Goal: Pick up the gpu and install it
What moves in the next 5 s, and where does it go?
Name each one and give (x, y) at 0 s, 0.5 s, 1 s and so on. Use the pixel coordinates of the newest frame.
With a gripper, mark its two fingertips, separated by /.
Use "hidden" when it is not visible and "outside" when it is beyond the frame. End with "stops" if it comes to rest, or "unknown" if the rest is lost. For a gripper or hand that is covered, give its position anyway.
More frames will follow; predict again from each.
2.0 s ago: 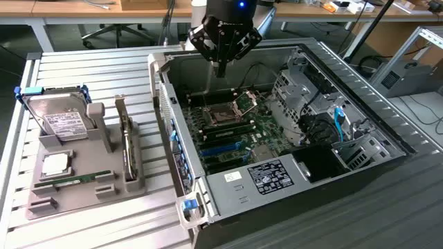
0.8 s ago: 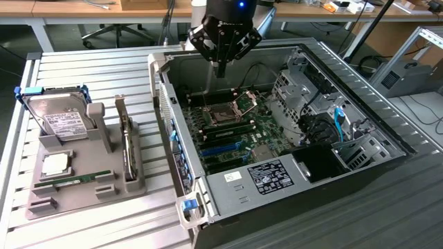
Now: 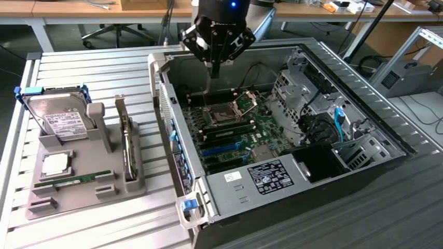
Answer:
gripper: (214, 72)/(214, 72) (207, 73)/(207, 73) (201, 73)/(201, 73) (195, 74)/(195, 74) (189, 75)/(188, 75) (179, 76)/(179, 76) (165, 78)/(165, 78) (158, 79)/(157, 79) (148, 80)/(148, 80) (141, 81)/(140, 81) (132, 82)/(131, 82)

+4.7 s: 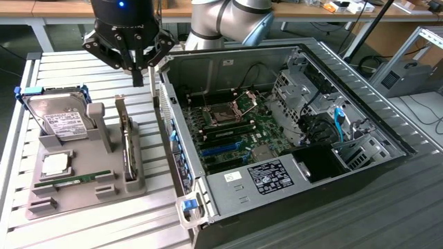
gripper: (138, 81)/(138, 81) (128, 82)/(127, 82) (115, 84)/(114, 84) (109, 85)/(108, 85) (108, 85)/(108, 85) (108, 85)/(108, 85) (109, 87)/(108, 87) (109, 91)/(108, 91) (109, 95)/(109, 96) stops

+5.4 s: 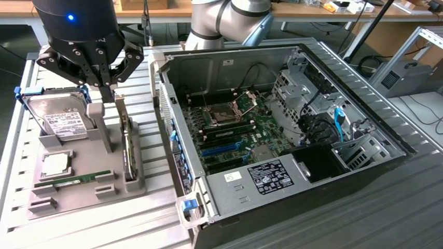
gripper: (109, 97)/(109, 97) (112, 97)/(105, 98) (119, 96)/(97, 98) (119, 96)/(97, 98) (119, 96)/(97, 98) (119, 96)/(97, 98) (122, 95)/(95, 98) (122, 96)/(95, 98) (122, 97)/(96, 100) (123, 99)/(96, 102) (123, 101)/(97, 104)

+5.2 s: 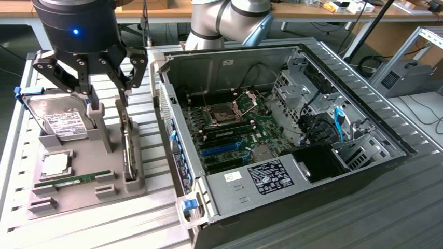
gripper: (123, 101)/(97, 104) (124, 103)/(98, 106) (124, 106)/(99, 108) (125, 108)/(100, 111) (126, 113)/(101, 116) (127, 117)/(103, 120) (128, 120)/(104, 123) (128, 120)/(104, 123) stops

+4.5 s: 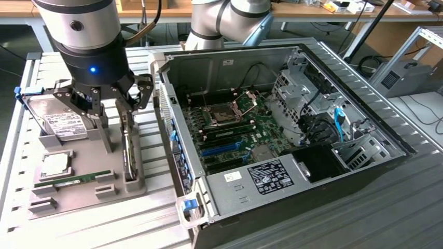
gripper: (130, 120)/(107, 123) (131, 121)/(107, 124) (131, 123)/(108, 126) (132, 126)/(109, 128) (132, 128)/(110, 131) (133, 130)/(111, 133) stops

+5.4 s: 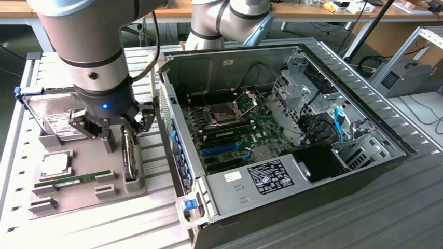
gripper: (135, 138)/(114, 141) (136, 143)/(116, 146) (136, 144)/(116, 147) (137, 146)/(116, 149) (137, 148)/(117, 151) stops

